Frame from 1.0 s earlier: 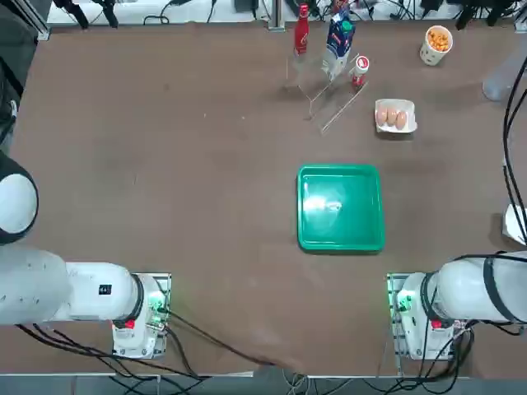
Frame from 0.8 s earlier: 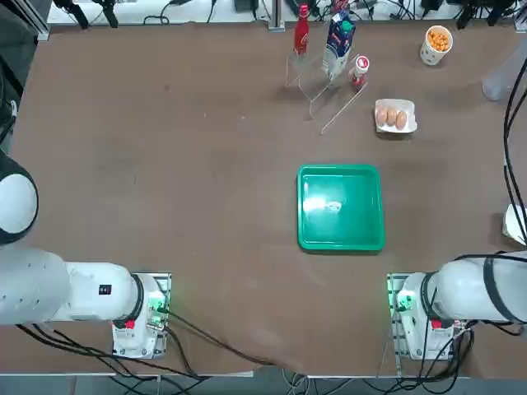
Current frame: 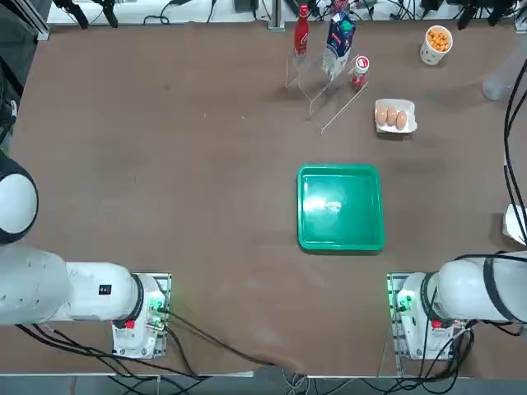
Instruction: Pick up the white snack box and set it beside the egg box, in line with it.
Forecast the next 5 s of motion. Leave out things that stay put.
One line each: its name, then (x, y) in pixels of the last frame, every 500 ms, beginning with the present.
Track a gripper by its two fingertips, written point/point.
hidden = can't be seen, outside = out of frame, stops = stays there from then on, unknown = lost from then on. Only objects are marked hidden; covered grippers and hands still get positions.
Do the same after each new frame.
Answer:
white snack box: (523, 225) (523, 225) (523, 225) (523, 225) (523, 225) (523, 225) (523, 225) (523, 224) (521, 198) (515, 148) (475, 107)
right gripper: (459, 29)/(491, 26) (476, 60)/(507, 60) outside (515, 177)/(525, 179) (509, 200)/(525, 202) (500, 211)/(522, 214) (497, 217)/(514, 219) (501, 221)/(510, 223) (499, 197)/(503, 198) (488, 145)/(493, 146) (452, 109)/(456, 109)

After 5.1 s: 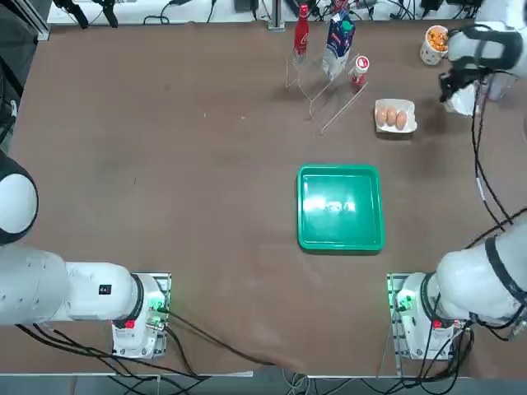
white snack box: (462, 98) (452, 109) (452, 118) (452, 119) (450, 114) stops
right gripper: (441, 101)/(445, 101) (432, 112)/(436, 112) (433, 121)/(436, 120) (432, 122)/(436, 121) (431, 117)/(434, 116) (428, 117)/(437, 115) (426, 116)/(439, 115) (425, 116)/(441, 114) outside outside outside

